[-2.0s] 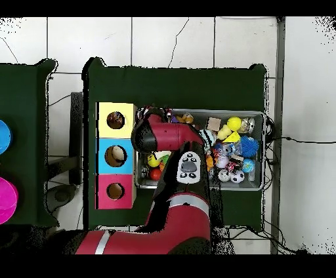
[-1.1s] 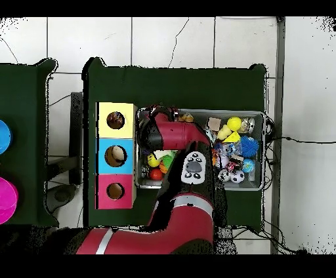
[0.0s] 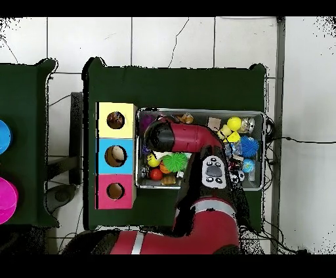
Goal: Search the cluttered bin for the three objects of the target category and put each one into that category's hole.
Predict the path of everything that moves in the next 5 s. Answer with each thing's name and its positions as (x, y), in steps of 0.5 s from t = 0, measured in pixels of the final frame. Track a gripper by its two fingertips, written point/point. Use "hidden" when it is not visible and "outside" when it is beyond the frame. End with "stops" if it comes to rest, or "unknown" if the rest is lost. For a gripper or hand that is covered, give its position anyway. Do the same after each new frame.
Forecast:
gripper: (169, 118)/(178, 121) (160, 122)/(170, 124) (149, 120)/(159, 121) (149, 121)/(158, 122) (151, 117)/(160, 118) (155, 115)/(164, 115) (167, 114)/(177, 115) (181, 115)/(190, 116) (188, 117)/(197, 121) (185, 117)/(194, 120) (159, 113)/(169, 113)

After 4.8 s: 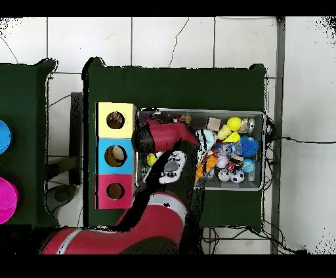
multicolored rope ball: hidden hidden hidden hidden hidden hidden (177, 120) (195, 117) (210, 127) (216, 140) (221, 150)
cream cloth: hidden hidden hidden (164, 137) (164, 137) (166, 137) (169, 137) (174, 135) (179, 133) (184, 130) (192, 130)
green spiky ball: hidden hidden hidden hidden hidden (173, 161) (174, 160) (174, 160) (174, 160) hidden (172, 152)
gripper: (170, 114)/(179, 115) (155, 113)/(164, 112) (164, 116)/(174, 116) (170, 116)/(178, 118) (176, 119)/(176, 119) (181, 116)/(181, 116) (172, 110)/(172, 110) (190, 106)/(190, 106) (208, 116)/(208, 116) (215, 129)/(215, 129) (229, 147)/(229, 147)

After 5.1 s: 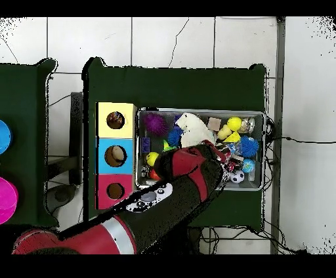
multicolored rope ball: (222, 152) (205, 140) (186, 138) (202, 139) (208, 140) (197, 137) (186, 134) (181, 133) (173, 137) (169, 146) (170, 154)
cream cloth: (194, 131) (187, 129) (182, 127) (183, 127) (184, 127) (181, 127) (178, 127) (174, 127) (172, 128) stops
green spiky ball: (172, 152) (170, 149) (170, 155) (167, 150) (163, 147) (158, 144) (157, 144) hidden (158, 145) hidden hidden
gripper: (228, 147)/(228, 147) (203, 134)/(203, 134) (187, 129)/(187, 129) (201, 131)/(205, 133) (206, 123)/(214, 129) (195, 124)/(202, 130) (186, 120)/(194, 126) (171, 118)/(180, 122) (157, 118)/(166, 121) (164, 118)/(173, 121) (166, 118)/(176, 122)

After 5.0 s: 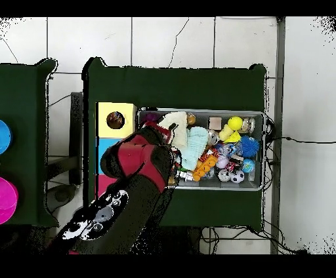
multicolored rope ball: (170, 154) hidden hidden hidden (167, 157) (167, 157) (169, 157) (171, 157) (170, 154) (168, 140) (171, 126)
gripper: (166, 118)/(176, 122) (170, 124)/(179, 129) (178, 142)/(186, 149) (170, 154)/(177, 161) (159, 160)/(167, 166) (162, 156)/(169, 161) (163, 156)/(169, 160) (172, 161)/(172, 161) (170, 160)/(170, 160) (167, 144)/(167, 144) (174, 129)/(174, 129)

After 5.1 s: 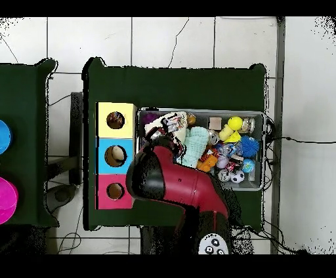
multicolored rope ball: (172, 123) (146, 117) (118, 121) (105, 121) (109, 121) (115, 120) stops
gripper: (171, 128)/(171, 128) (143, 124)/(143, 124) (117, 128)/(117, 128) (104, 127)/(104, 127) (108, 126)/(108, 126) (115, 126)/(115, 126) (119, 125)/(119, 125) (124, 120)/(124, 120) (126, 115)/(126, 115) (126, 116)/(126, 116) (124, 120)/(124, 120)

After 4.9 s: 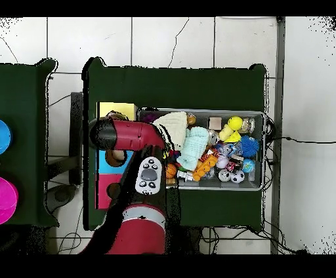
multicolored rope ball: (117, 119) (116, 120) (116, 120) (116, 119) (123, 111) (130, 108) stops
gripper: (125, 119)/(125, 119) (123, 121)/(123, 121) (124, 120)/(124, 120) (123, 121)/(123, 121) (126, 121)/(126, 121) (127, 113)/(137, 120) (128, 115)/(138, 121) (132, 119)/(142, 125) (139, 124)/(149, 130) (146, 121)/(155, 126) (151, 114)/(160, 119)

